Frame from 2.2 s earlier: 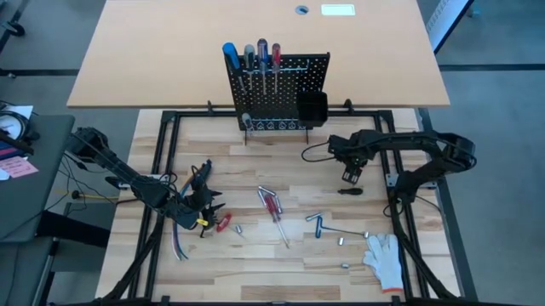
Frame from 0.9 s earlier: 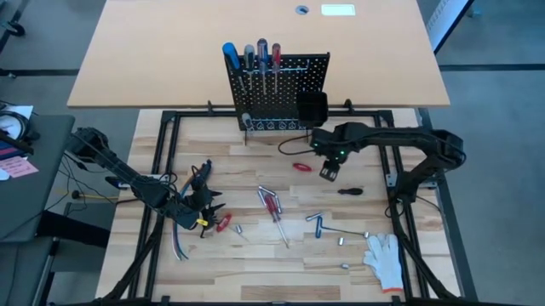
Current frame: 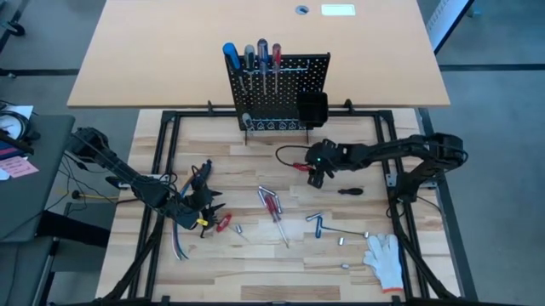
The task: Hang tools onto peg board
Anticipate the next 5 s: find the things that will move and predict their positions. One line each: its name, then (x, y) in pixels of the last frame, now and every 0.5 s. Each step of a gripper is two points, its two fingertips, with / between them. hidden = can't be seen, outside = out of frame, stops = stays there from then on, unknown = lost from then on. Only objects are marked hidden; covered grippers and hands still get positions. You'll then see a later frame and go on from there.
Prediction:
red T-handle hex key: (301, 168) (301, 168) (299, 168) (291, 171) (281, 174) (272, 178) (262, 178) (259, 176) (258, 179) (260, 184) (261, 195)
robot's left gripper: (223, 194)/(225, 204) (223, 194)/(225, 204) (223, 194)/(225, 204) (223, 194)/(225, 204) (223, 194)/(225, 204) (235, 192)/(236, 203) (245, 178)/(246, 190) (257, 184)/(257, 195) (260, 189)/(260, 192) (259, 192)/(259, 192) (257, 200)/(257, 200)
robot's right gripper: (307, 170)/(311, 160) (304, 172)/(308, 163) (301, 175)/(303, 171) (304, 157)/(307, 153) (305, 150)/(304, 148) (278, 174)/(280, 170) (268, 174)/(269, 171) (263, 171)/(265, 167) (264, 177)/(265, 172) (264, 184)/(268, 174) (272, 205)/(274, 186)

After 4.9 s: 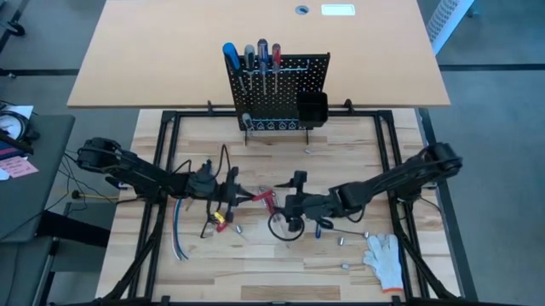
red T-handle hex key: (261, 195) (261, 196) (264, 193) (274, 172) (285, 152) (291, 141) (293, 136) (294, 131) (296, 127) stops
robot's left gripper: (257, 198)/(257, 198) (257, 200)/(257, 200) (257, 194)/(257, 196) (237, 186)/(238, 192) (234, 193)/(235, 199) stops
robot's right gripper: (273, 206)/(275, 185) (265, 204)/(266, 190) (268, 197)/(268, 194) (290, 164)/(291, 162) (296, 147)/(297, 144) (296, 147)/(296, 144) (295, 138)/(296, 135) (302, 132)/(303, 129) (302, 130)/(304, 128) stops

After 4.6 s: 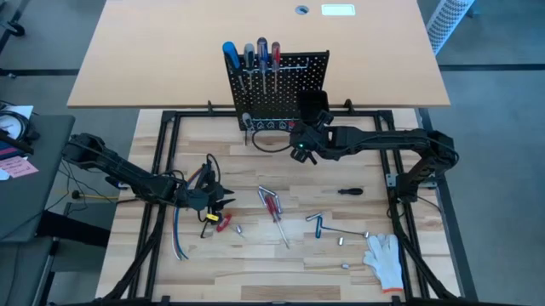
robot's right gripper: (302, 129)/(304, 127) (304, 128)/(306, 125) (304, 128)/(306, 125) (304, 127)/(307, 124) (302, 129)/(308, 123) (295, 150)/(298, 143) (297, 166)/(300, 158) (314, 173)/(322, 160) (299, 177)/(308, 165) (286, 169)/(294, 158) (292, 149)/(303, 140)

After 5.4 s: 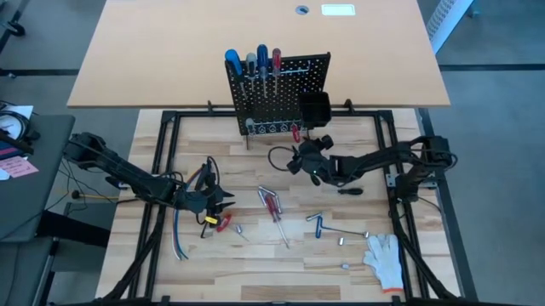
robot's right gripper: (292, 146)/(303, 138) (294, 142)/(302, 136) (294, 139)/(296, 137) (293, 135)/(294, 134) (296, 163)/(300, 155) (297, 170)/(303, 161) (291, 169)/(297, 159) (287, 165)/(293, 153) (290, 148)/(299, 137) (292, 139)/(301, 129) (297, 136)/(303, 130)

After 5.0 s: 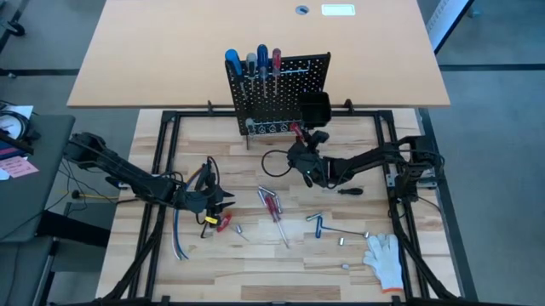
red T-handle hex key: (297, 131) (300, 129) (300, 130) (300, 130) (297, 130) (291, 133) (285, 138) (277, 162) (280, 212) (270, 212) (267, 212)
robot's left gripper: (235, 196)/(235, 202) (235, 196)/(235, 202) (234, 196)/(235, 202) (235, 196)/(235, 202) (235, 196)/(235, 202) (234, 196)/(235, 202) (234, 196)/(235, 202) (234, 196)/(235, 202) (244, 203)/(244, 210) (263, 200)/(261, 212) (261, 206)/(261, 212)
robot's right gripper: (297, 136)/(303, 130) (291, 143)/(300, 133) (291, 146)/(304, 137) (289, 142)/(302, 134) (290, 135)/(298, 130) (287, 139)/(292, 135) (281, 143)/(285, 139) (275, 164)/(277, 159) (284, 220)/(279, 216) (274, 223)/(270, 219) (274, 223)/(270, 220)

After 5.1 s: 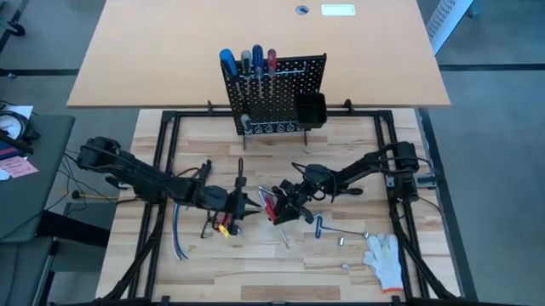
red T-handle hex key: (267, 212) (267, 212) (268, 201) (267, 183) (266, 179) (266, 179) (266, 179) (275, 173) (286, 167) (301, 147) (302, 142)
robot's left gripper: (261, 208)/(261, 211) (260, 210)/(260, 211) (258, 201)/(258, 201) (258, 189)/(258, 189) (257, 186)/(257, 186) (257, 187)/(257, 187) (257, 187)/(257, 187) (257, 187)/(258, 187) (248, 183)/(250, 191) (244, 192)/(245, 199) (245, 191)/(247, 199)
robot's right gripper: (273, 223)/(270, 219) (272, 220)/(267, 216) (274, 205)/(272, 198) (277, 203)/(279, 193) (264, 202)/(266, 188) (268, 181)/(273, 170) (268, 178)/(272, 170) (269, 175)/(271, 171) (294, 161)/(295, 158) (308, 143)/(308, 141) (308, 139)/(310, 136)

